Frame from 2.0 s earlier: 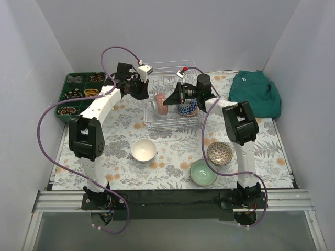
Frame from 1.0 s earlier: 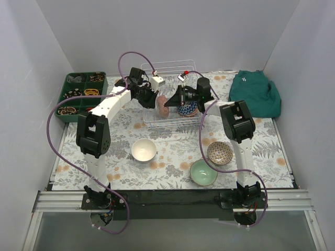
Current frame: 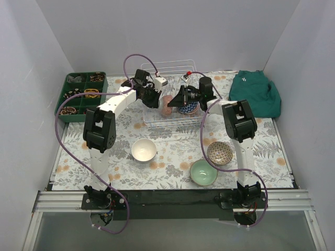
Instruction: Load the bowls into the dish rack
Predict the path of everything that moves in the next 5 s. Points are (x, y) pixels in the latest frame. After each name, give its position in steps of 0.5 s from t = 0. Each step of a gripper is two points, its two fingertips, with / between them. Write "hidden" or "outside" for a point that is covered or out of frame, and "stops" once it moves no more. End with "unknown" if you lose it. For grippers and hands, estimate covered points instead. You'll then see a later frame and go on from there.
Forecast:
red patterned bowl: (166, 106) (169, 107) (170, 108) (171, 109) (171, 109) (171, 110) (174, 117) (177, 118) (178, 117) (184, 117) (185, 117)
blue and white zigzag bowl: (188, 105) (188, 104) (187, 104) (187, 103) (188, 103) (187, 102) (185, 100) (185, 100) (185, 99) (188, 99) (191, 99)
white wire dish rack: (172, 97) (172, 97) (172, 97) (172, 97) (172, 97) (172, 97) (173, 97) (174, 97) (174, 97) (179, 96) (179, 96)
robot's left gripper: (158, 107)/(158, 108) (161, 104)/(161, 105) (162, 103)/(163, 103) (163, 101)/(163, 102) (164, 96)/(165, 96) (169, 98)/(170, 99) (171, 108)/(172, 108) (170, 107)/(170, 108) (168, 111)/(169, 112) (176, 114)/(177, 114) (170, 108)/(174, 112)
robot's right gripper: (168, 105)/(168, 105) (174, 105)/(175, 105) (177, 108)/(178, 108) (182, 107)/(183, 108) (197, 103)/(197, 103) (191, 106)/(191, 106) (190, 105)/(190, 105) (191, 105)/(191, 105) (193, 104)/(193, 104) (193, 103)/(193, 103) (206, 98)/(208, 97)

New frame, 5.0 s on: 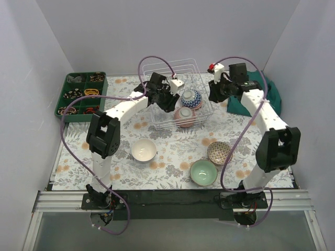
brown lattice-patterned bowl: (220, 153) (220, 153) (220, 153) (219, 148) (220, 124) (211, 105) (196, 105) (180, 106) (172, 108) stops
robot's left gripper: (170, 106)/(174, 110) (160, 92)/(170, 99) (156, 100)/(166, 106) (154, 98)/(165, 105) (154, 95)/(165, 103) (158, 86)/(169, 94) (157, 92)/(158, 93) (155, 103)/(156, 104) (160, 109)/(161, 110) (161, 113)/(162, 113) (163, 115)/(163, 115)
robot's right gripper: (208, 99)/(211, 98) (226, 151)/(226, 147) (226, 165)/(224, 160) (224, 164)/(223, 160) (226, 149)/(226, 149) (199, 101)/(199, 101) (184, 94)/(184, 94) (177, 100)/(177, 100) (173, 106)/(173, 106) (171, 108)/(171, 108) (171, 109)/(171, 109)

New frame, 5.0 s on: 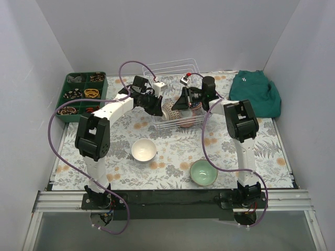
red patterned bowl: (185, 117) (186, 117) (186, 117) (186, 117) (190, 115) (192, 114) (192, 114) (190, 115) (184, 119) (181, 127) (185, 126)
blue and white zigzag bowl: (192, 99) (193, 99) (193, 99) (193, 98) (194, 96) (195, 95) (195, 95) (194, 96) (188, 100) (186, 106) (191, 106)
brown lattice-patterned bowl: (172, 110) (174, 109) (175, 109) (177, 110) (181, 109) (184, 109) (184, 109) (185, 110) (181, 114) (179, 122) (183, 121)
white wire dish rack: (179, 96) (180, 96) (180, 96) (180, 96) (183, 95) (184, 94) (184, 94) (182, 95) (175, 98) (173, 104) (179, 103)
robot's left gripper: (162, 115)/(163, 115) (166, 112)/(167, 113) (166, 110)/(167, 111) (168, 107)/(168, 108) (172, 106)/(173, 107) (177, 106)/(177, 107) (178, 107)/(178, 107) (180, 107)/(180, 108) (182, 108)/(183, 109) (183, 110)/(184, 111) (175, 87)/(176, 88)
robot's right gripper: (171, 109)/(171, 109) (177, 106)/(175, 109) (177, 103)/(178, 107) (180, 104)/(187, 105) (189, 102)/(200, 100) (204, 97)/(217, 95) (212, 101)/(215, 100) (214, 101)/(214, 101) (205, 106)/(205, 106) (206, 111)/(206, 111) (211, 110)/(211, 110)

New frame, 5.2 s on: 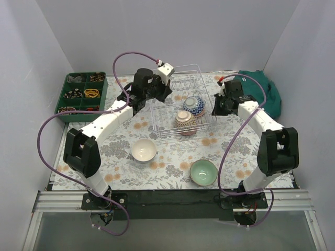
pale green bowl: (204, 173) (204, 173) (204, 173) (204, 173) (203, 172) (199, 160) (184, 119) (170, 96) (163, 100) (160, 103) (161, 107)
robot's left gripper: (171, 91)/(172, 91) (137, 89)/(150, 95) (128, 84)/(143, 90) (129, 90)/(144, 96) (133, 95)/(147, 102) (134, 96)/(148, 103) (135, 93)/(149, 100) (130, 85)/(146, 89) (133, 88)/(148, 93) (129, 87)/(144, 91) (130, 88)/(145, 92)
robot's right gripper: (214, 114)/(214, 114) (214, 118)/(222, 118) (203, 144)/(205, 133) (207, 176)/(203, 166) (216, 182)/(209, 173) (212, 180)/(211, 179) (191, 142)/(191, 142) (172, 97)/(172, 97) (165, 95)/(165, 95) (161, 97)/(161, 97) (161, 102)/(161, 102)

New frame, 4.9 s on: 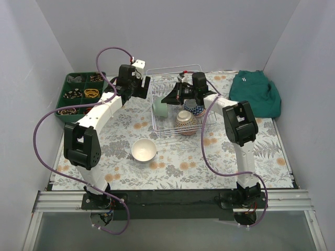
pale green bowl: (161, 107) (163, 108) (166, 109) (169, 108) stops
robot's left gripper: (130, 88)/(145, 92) (132, 88)/(147, 92) (135, 90)/(149, 94) (137, 90)/(151, 94) (136, 91)/(150, 95) (139, 93)/(153, 98) (133, 94)/(149, 99) (119, 93)/(139, 96) stops
robot's right gripper: (161, 102)/(161, 102) (164, 103)/(164, 104) (168, 105)/(170, 106) (177, 103)/(183, 105) (180, 104)/(180, 104) (180, 107)/(180, 107) (172, 105)/(178, 100) (165, 104)/(170, 92) (165, 108)/(169, 97) (164, 111)/(168, 99) (164, 108)/(167, 100)

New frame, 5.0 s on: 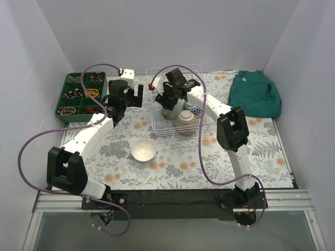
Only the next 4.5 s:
white bowl: (144, 151) (144, 151) (144, 151) (144, 151) (144, 151) (144, 151) (144, 151) (144, 151) (151, 134) (160, 118)
robot's left gripper: (119, 94)/(139, 97) (120, 94)/(140, 97) (121, 95)/(140, 97) (121, 95)/(140, 98) (116, 91)/(135, 94) (92, 106)/(110, 101) (89, 109)/(109, 106) (87, 116)/(107, 113) (95, 103)/(115, 105) (130, 96)/(140, 103)
robot's right gripper: (164, 108)/(167, 100) (165, 105)/(170, 97) (163, 106)/(168, 99) (167, 109)/(174, 101) (164, 108)/(167, 95) (154, 154)/(148, 141) (151, 166)/(146, 157) (148, 162)/(148, 161) (141, 109)/(141, 109) (158, 119)/(158, 119)

